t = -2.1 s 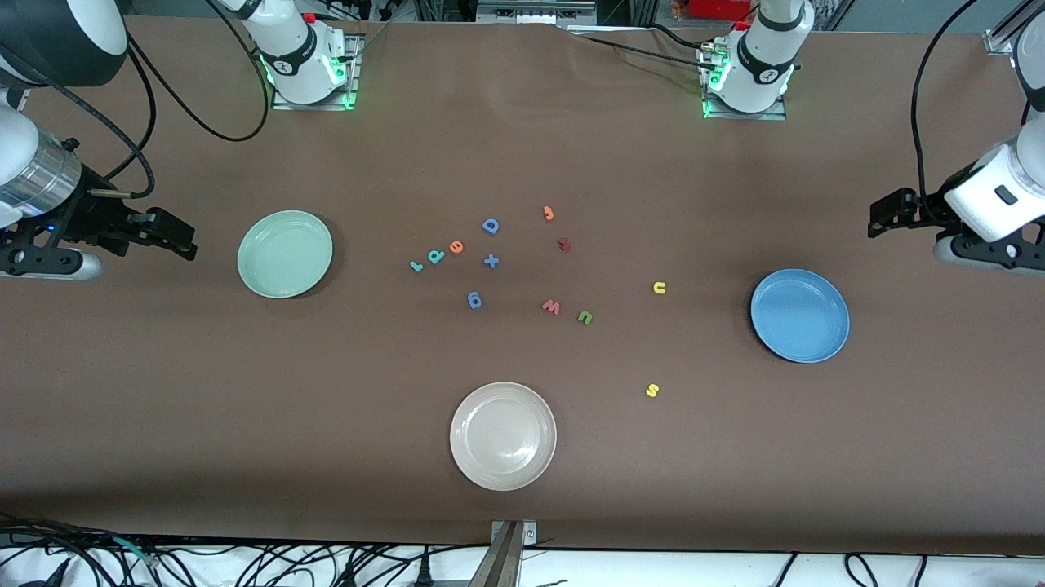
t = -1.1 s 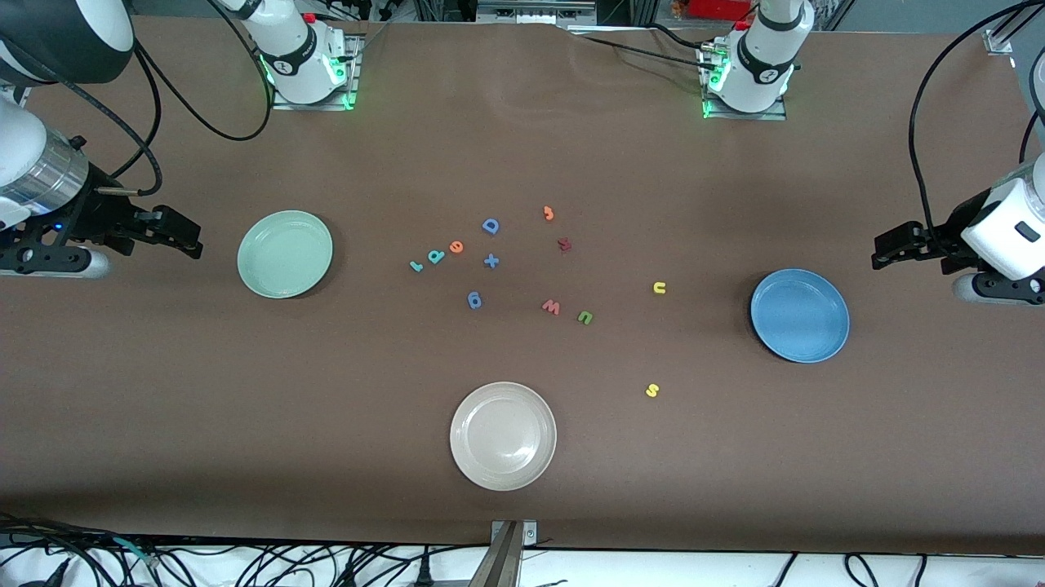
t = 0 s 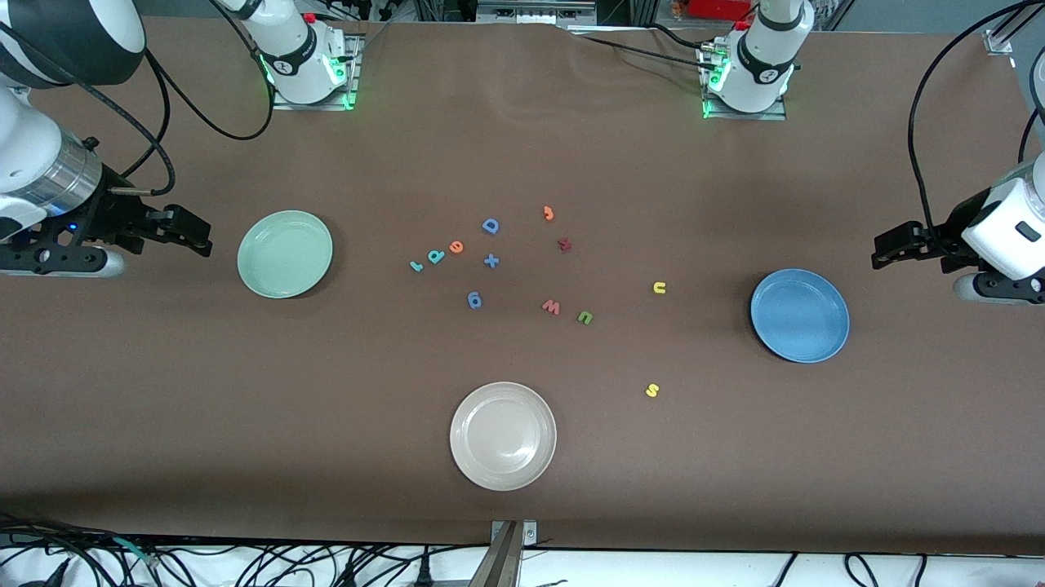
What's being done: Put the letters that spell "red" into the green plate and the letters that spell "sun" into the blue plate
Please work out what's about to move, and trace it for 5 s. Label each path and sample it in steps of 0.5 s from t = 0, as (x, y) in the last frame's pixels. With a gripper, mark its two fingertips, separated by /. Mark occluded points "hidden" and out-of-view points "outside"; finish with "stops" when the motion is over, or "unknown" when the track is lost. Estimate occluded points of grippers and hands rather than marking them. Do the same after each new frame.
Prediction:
robot's left gripper: (876, 262)/(939, 266) (876, 262)/(940, 266) (875, 262)/(939, 266) (875, 262)/(939, 266) (875, 262)/(939, 266) (876, 262)/(940, 266) (876, 261)/(940, 266) (876, 261)/(940, 266) (876, 262)/(940, 266) (881, 263)/(944, 263) (837, 243)/(898, 246)

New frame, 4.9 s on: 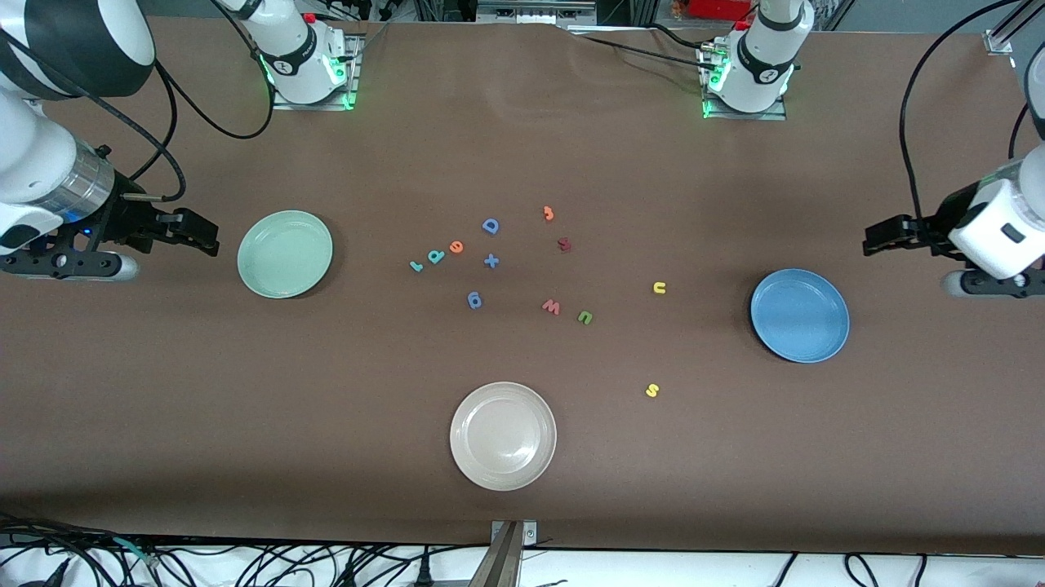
yellow letter s: (651, 390) (651, 390) (651, 390) (651, 390) hidden hidden hidden hidden hidden hidden (782, 316)
robot's left gripper: (864, 247)/(926, 248) (782, 262)/(839, 269) (697, 333)/(747, 346) (649, 381)/(694, 395) (638, 380)/(679, 397) (632, 377)/(670, 396) (647, 391)/(661, 398) (672, 388)/(683, 394) (769, 342)/(780, 347) (797, 313)/(808, 318) (788, 307)/(821, 319)
robot's right gripper: (154, 248)/(214, 251) (153, 248)/(213, 252) (188, 253)/(246, 258) (282, 254)/(334, 263) (369, 243)/(412, 260) (403, 238)/(435, 265) (417, 241)/(443, 270) (431, 245)/(452, 272) (429, 240)/(449, 265) (428, 241)/(445, 261) (426, 242)/(441, 260)

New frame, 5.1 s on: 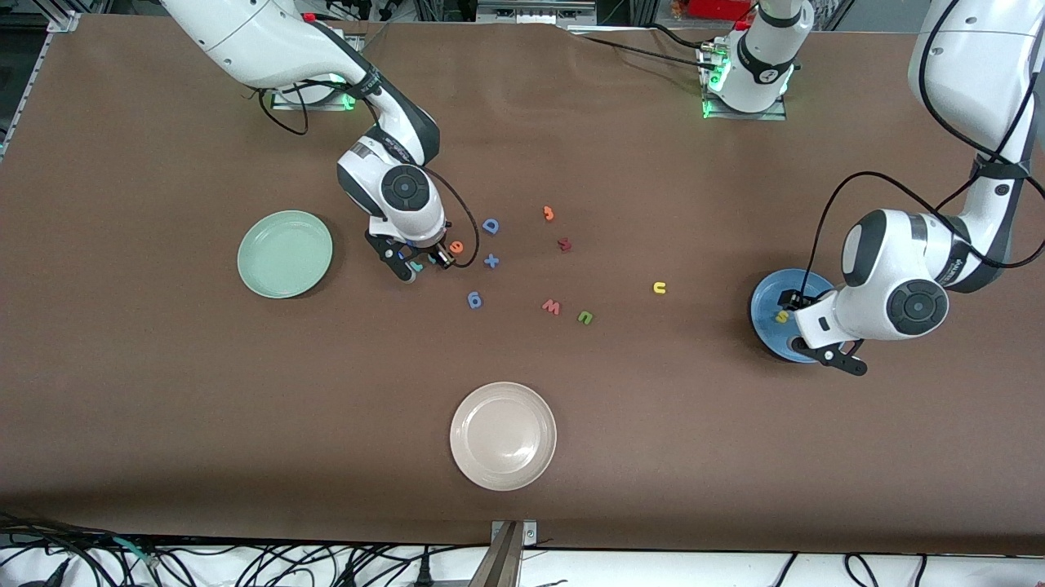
yellow letter u: (660, 287) (660, 287) hidden hidden hidden hidden hidden hidden hidden hidden (803, 303)
robot's left gripper: (786, 305)/(824, 320) (710, 291)/(756, 300) (638, 287)/(682, 290) (631, 287)/(671, 290) (639, 283)/(658, 285) (670, 273)/(683, 273) (771, 282)/(784, 285) (800, 292)/(814, 297) (768, 288)/(809, 303) (686, 285)/(733, 296) (599, 289)/(644, 293)
robot's right gripper: (426, 243)/(441, 260) (431, 246)/(444, 261) (432, 249)/(444, 262) (433, 252)/(440, 260) (395, 243)/(403, 252) (315, 241)/(326, 249) (282, 244)/(294, 250) (283, 233)/(293, 238) (283, 225)/(294, 230) (275, 231)/(312, 247) (343, 231)/(382, 249)

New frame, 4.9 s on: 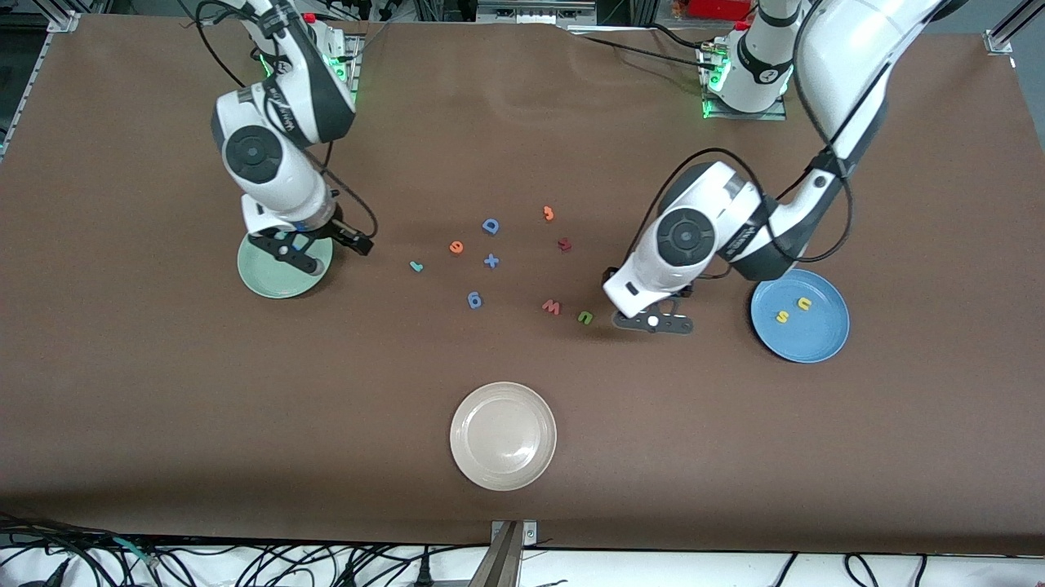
robot's left gripper: (615, 287)/(661, 292) (567, 297)/(609, 297) (556, 297)/(597, 297) (564, 307)/(605, 308) (572, 314)/(613, 315) (589, 319)/(605, 320) (601, 321)/(601, 321) (611, 327)/(612, 327) (641, 341)/(641, 341) (709, 343)/(709, 343) (826, 330)/(826, 330)
robot's right gripper: (325, 230)/(364, 250) (374, 246)/(418, 245) (383, 266)/(421, 244) (390, 283)/(419, 254) (398, 287)/(425, 258) (408, 280)/(423, 264) (415, 275)/(429, 260) (411, 274)/(424, 259) (415, 269)/(420, 263) (382, 267)/(388, 261) (306, 261)/(314, 256)

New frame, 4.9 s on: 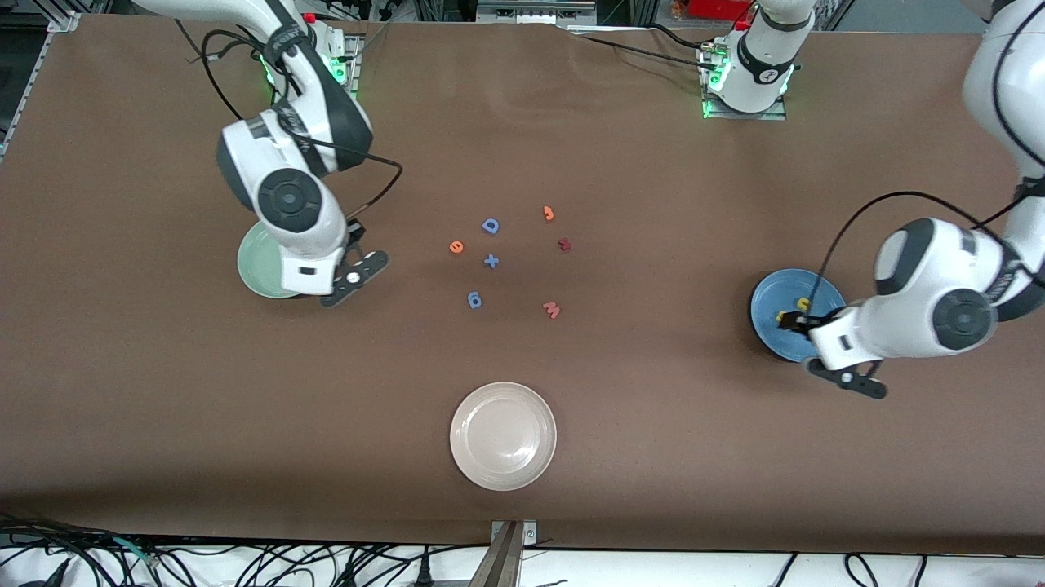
robot's left gripper: (803, 334)/(803, 334) (830, 313)/(830, 313) (822, 303)/(836, 310) (829, 281)/(874, 302) (858, 268)/(906, 289) (864, 252)/(917, 276) (858, 245)/(919, 267) (878, 253)/(942, 264) (839, 231)/(903, 243) (844, 228)/(908, 239) (851, 225)/(913, 232)
robot's right gripper: (331, 261)/(338, 256) (260, 262)/(268, 258) (259, 261)/(266, 258) (267, 248)/(274, 245) (257, 252)/(281, 242) (239, 249)/(276, 233) (261, 240)/(305, 231) (347, 219)/(392, 224) (425, 217)/(466, 231) (435, 229)/(472, 241) (429, 238)/(466, 247)

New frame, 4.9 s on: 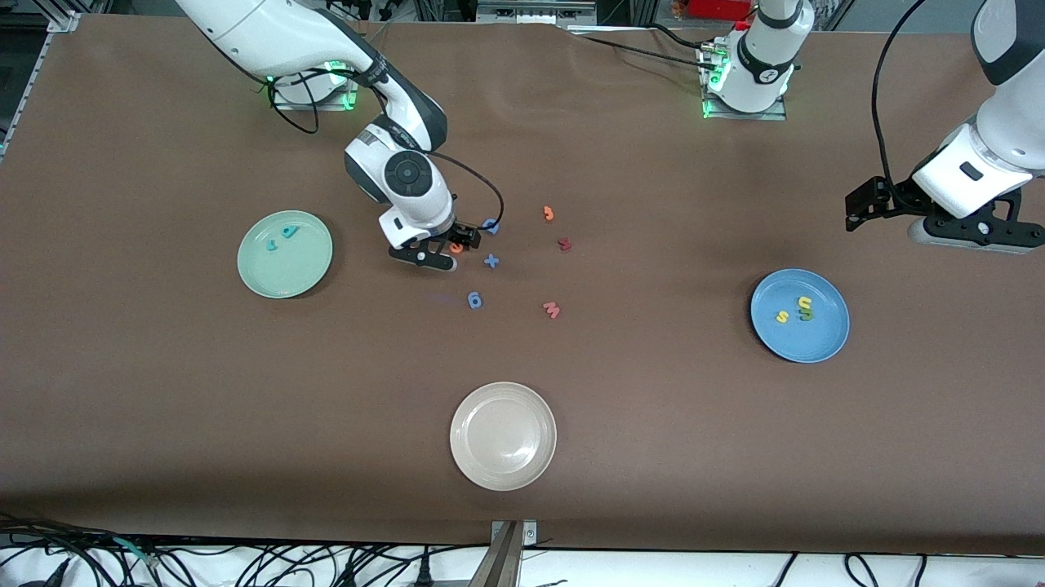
orange letter e: (456, 246) (456, 246) (456, 246) hidden hidden hidden hidden hidden hidden hidden (307, 253)
robot's left gripper: (850, 225)/(912, 233) (852, 225)/(915, 232) (870, 227)/(934, 232) (872, 227)/(937, 232) (874, 227)/(940, 234) (879, 234)/(946, 240) stops
robot's right gripper: (429, 237)/(466, 246) (435, 240)/(472, 249) (441, 242)/(472, 249) (453, 245)/(469, 249) (455, 246)/(466, 249) (430, 248)/(443, 251) (369, 241)/(383, 243) (303, 247)/(316, 247) (301, 246)/(313, 245) (299, 251)/(312, 249) (286, 251)/(319, 246)

